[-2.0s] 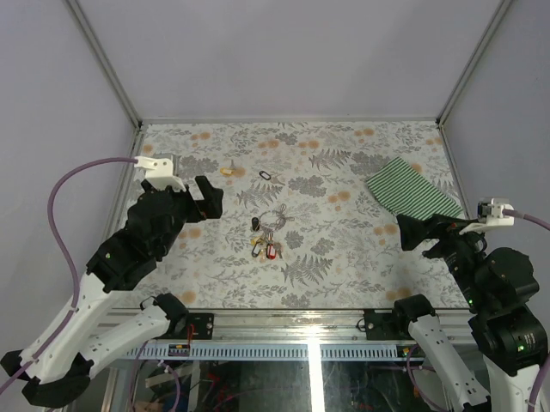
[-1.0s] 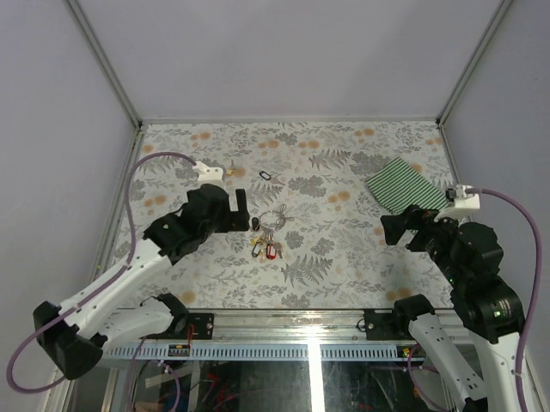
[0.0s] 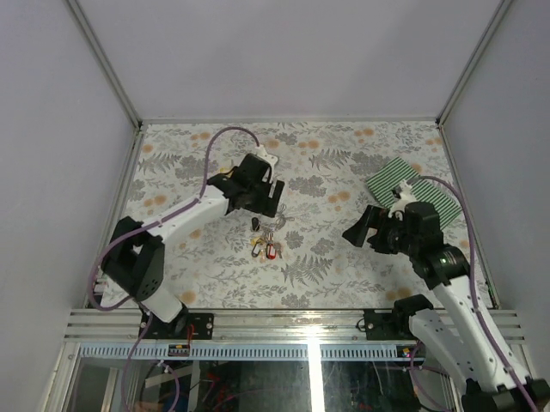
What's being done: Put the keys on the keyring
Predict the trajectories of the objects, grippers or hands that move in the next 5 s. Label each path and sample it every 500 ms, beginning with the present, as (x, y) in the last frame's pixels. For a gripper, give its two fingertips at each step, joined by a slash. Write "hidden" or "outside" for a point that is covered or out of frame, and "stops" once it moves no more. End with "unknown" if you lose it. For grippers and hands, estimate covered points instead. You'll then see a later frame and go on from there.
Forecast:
large metal keyring with keys: (269, 232) (269, 232) (269, 232) (269, 232) (267, 233) (270, 224) (301, 213) (322, 211) (317, 231) (312, 229) (308, 228)
robot's left gripper: (252, 203)/(275, 211) (228, 208)/(254, 214) (214, 218)/(241, 223) (214, 218)/(241, 223) (215, 219)/(242, 225) (214, 219)/(242, 224) (210, 208)/(239, 213) (226, 186)/(253, 197) (256, 188)/(270, 217) (279, 191)/(286, 223) (295, 206)/(297, 225)
robot's right gripper: (344, 235)/(368, 239) (302, 229)/(321, 237) (280, 222)/(289, 227) (277, 225)/(283, 230) (275, 224)/(276, 224) (282, 213)/(282, 213) (312, 206)/(312, 206) (336, 200)/(336, 200) (332, 217)/(332, 217) (324, 217)/(324, 217) (319, 214)/(319, 214)

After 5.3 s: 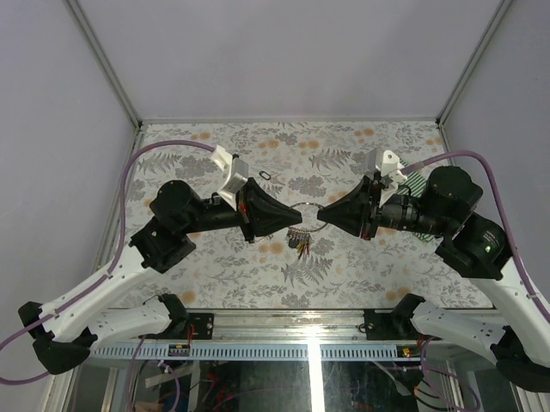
large metal keyring with keys: (305, 227) (305, 232) (304, 238) (303, 244) (282, 232) (280, 224) (286, 226) (290, 229) (292, 230) (294, 234) (299, 232)
robot's left gripper: (303, 215)/(303, 217) (305, 218)/(305, 219) (281, 208)/(285, 225) (268, 220)/(273, 237) (247, 222)/(257, 245) (252, 221)/(262, 246) (270, 221)/(276, 244) (279, 227)/(282, 240) (280, 230)/(281, 234) (276, 229)/(277, 233) (273, 219)/(273, 220)
robot's right gripper: (317, 215)/(318, 212) (312, 217)/(313, 211) (324, 222)/(324, 222) (313, 233)/(313, 233) (286, 223)/(286, 223) (287, 207)/(287, 207) (295, 212)/(295, 212) (297, 215)/(297, 215) (299, 216)/(299, 216) stops

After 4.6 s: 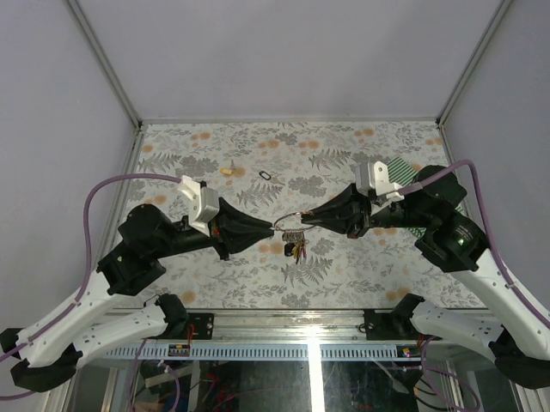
large metal keyring with keys: (295, 234) (299, 232) (304, 228) (304, 213) (302, 208) (301, 207) (300, 207) stops
robot's left gripper: (275, 229)/(275, 232) (273, 218)/(274, 219) (265, 221)/(269, 229) (265, 200)/(275, 210) (275, 202)/(286, 213) (278, 203)/(289, 215) (281, 206)/(287, 212) (278, 203)/(285, 210) (278, 202)/(288, 213) (285, 207)/(287, 209) (282, 204)/(282, 205)
robot's right gripper: (302, 217)/(302, 217) (301, 222)/(301, 222) (308, 214)/(308, 214) (310, 196)/(310, 196) (307, 192)/(307, 192) (306, 192)/(306, 192) stops

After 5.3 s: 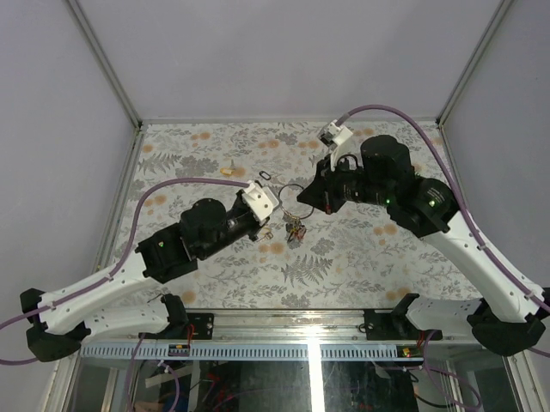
large metal keyring with keys: (296, 211) (285, 222) (274, 233) (288, 234) (295, 227) (301, 226) (306, 231) (308, 240) (304, 246) (300, 241) (291, 224)
robot's left gripper: (277, 203)/(278, 204) (274, 207)/(275, 208) (276, 216)/(276, 217) (283, 227)/(283, 228) (292, 222)/(293, 222) (291, 221)/(292, 221) (279, 215)/(282, 220) (276, 210)/(290, 234) (294, 220)/(300, 242) (300, 237)/(300, 238) (288, 218)/(288, 220)
robot's right gripper: (299, 197)/(299, 197) (299, 200)/(303, 196) (315, 199)/(325, 190) (307, 230)/(312, 217) (293, 235)/(297, 220) (299, 226)/(299, 226) (314, 226)/(314, 226) (313, 235)/(313, 235) (309, 243)/(309, 243) (306, 240)/(307, 237) (315, 233)/(321, 220)

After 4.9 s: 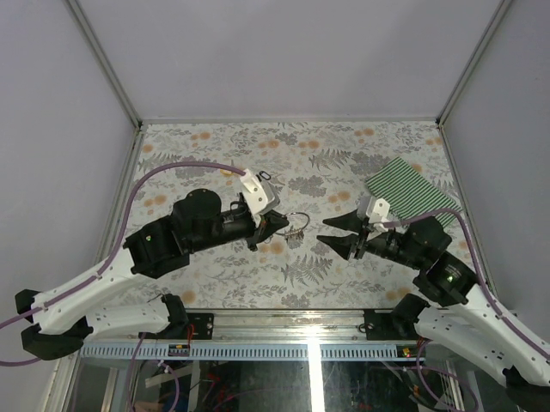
large metal keyring with keys: (292, 226) (285, 214) (283, 217) (283, 217) (283, 216) (283, 215) (283, 214) (284, 213) (285, 213) (289, 211) (301, 209)
robot's left gripper: (289, 221)/(289, 222) (282, 208)/(282, 209) (279, 204)/(280, 205) (279, 204)/(280, 205) (279, 205)/(280, 205) (280, 205)/(280, 205) (281, 204)/(282, 205) (281, 204)/(282, 205) (282, 204)/(283, 205) (282, 202)/(283, 203) (280, 201)/(286, 207)
robot's right gripper: (316, 235)/(322, 221) (305, 220)/(311, 209) (298, 217)/(302, 209) (294, 218)/(297, 212) (292, 218)/(295, 212) (292, 217)/(294, 212) (293, 213)/(295, 209) (291, 212)/(294, 206) (292, 209)/(292, 209) (302, 202)/(302, 202) (316, 193)/(316, 193)

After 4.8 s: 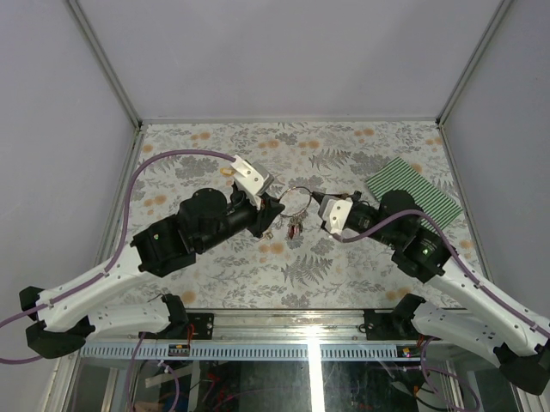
large metal keyring with keys: (295, 209) (314, 209) (315, 221) (314, 208) (312, 207) (312, 211) (309, 212) (308, 212) (307, 209) (299, 209) (299, 209)
robot's left gripper: (280, 202)/(285, 206) (282, 198)/(298, 213) (293, 199)/(305, 214) (284, 190)/(305, 195) (302, 195)/(317, 187) (310, 195)/(318, 189) (311, 193)/(316, 190) (312, 192)/(314, 191) (310, 191)/(312, 189) (303, 195)/(304, 194) (302, 199)/(302, 199)
robot's right gripper: (313, 193)/(313, 193) (319, 197)/(319, 197) (320, 203)/(320, 203) (324, 191)/(324, 191) (322, 189)/(322, 189) (320, 191)/(320, 191) (318, 194)/(318, 194) (316, 197)/(316, 197) (315, 199)/(316, 196) (327, 204)/(334, 191) (310, 211)/(318, 200)

